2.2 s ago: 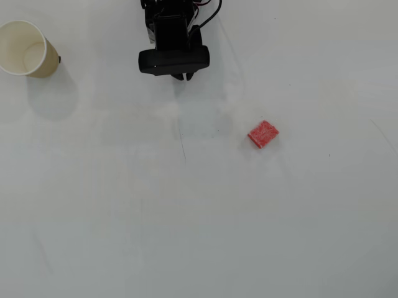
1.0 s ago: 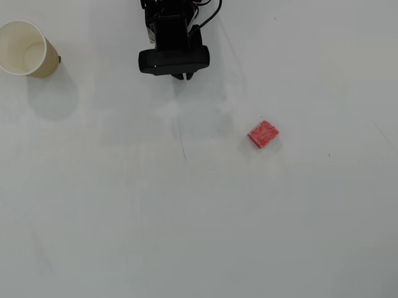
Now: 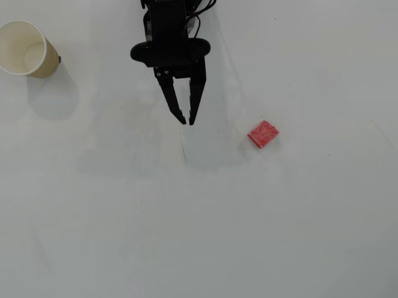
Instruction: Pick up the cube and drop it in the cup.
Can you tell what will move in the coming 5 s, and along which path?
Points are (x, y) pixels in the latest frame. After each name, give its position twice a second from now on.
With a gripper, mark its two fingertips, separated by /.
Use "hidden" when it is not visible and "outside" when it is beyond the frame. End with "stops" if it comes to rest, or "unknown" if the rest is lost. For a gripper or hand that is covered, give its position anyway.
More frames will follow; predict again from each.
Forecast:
black robot gripper: (184, 124)/(191, 124) (200, 117)/(207, 117) (228, 106)/(234, 105) (224, 110)/(242, 101) (221, 115)/(249, 98) (230, 126)/(264, 104) (243, 137)/(277, 113) (241, 145)/(275, 122) (240, 148)/(274, 126) (241, 150)/(273, 129) (241, 151)/(272, 132)

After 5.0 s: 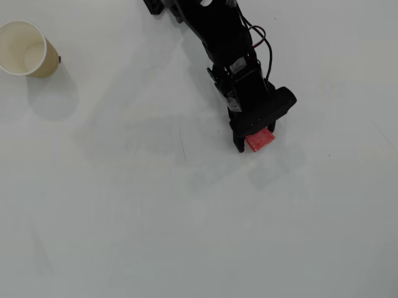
red cube: (259, 138) (264, 137) (261, 141) (202, 138) (143, 135) (85, 118) (40, 81) (25, 50) (20, 41) (19, 40) (17, 39)
black robot gripper: (241, 151)/(272, 132) (252, 149)/(275, 132) (249, 151)/(271, 135) (189, 142)/(214, 138) (128, 132)/(156, 141) (69, 109)/(95, 130) (27, 66)/(46, 94) (14, 33)/(28, 64) (11, 23)/(23, 54) (10, 23)/(22, 53) (9, 22)/(21, 51)

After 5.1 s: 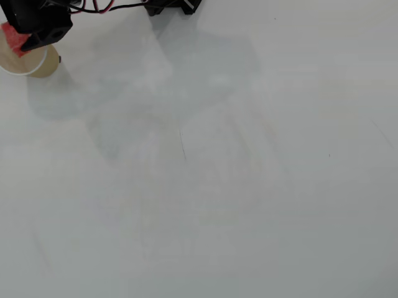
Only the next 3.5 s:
red cube: (17, 39) (16, 39) (16, 39) (25, 46) (32, 52) stops
black robot gripper: (9, 22)/(21, 50) (7, 18)/(21, 50) (5, 15)/(21, 50) (4, 21)/(22, 57) (13, 47)/(29, 71) (96, 100)/(105, 109) (163, 111)/(170, 113) (187, 91)/(194, 91)

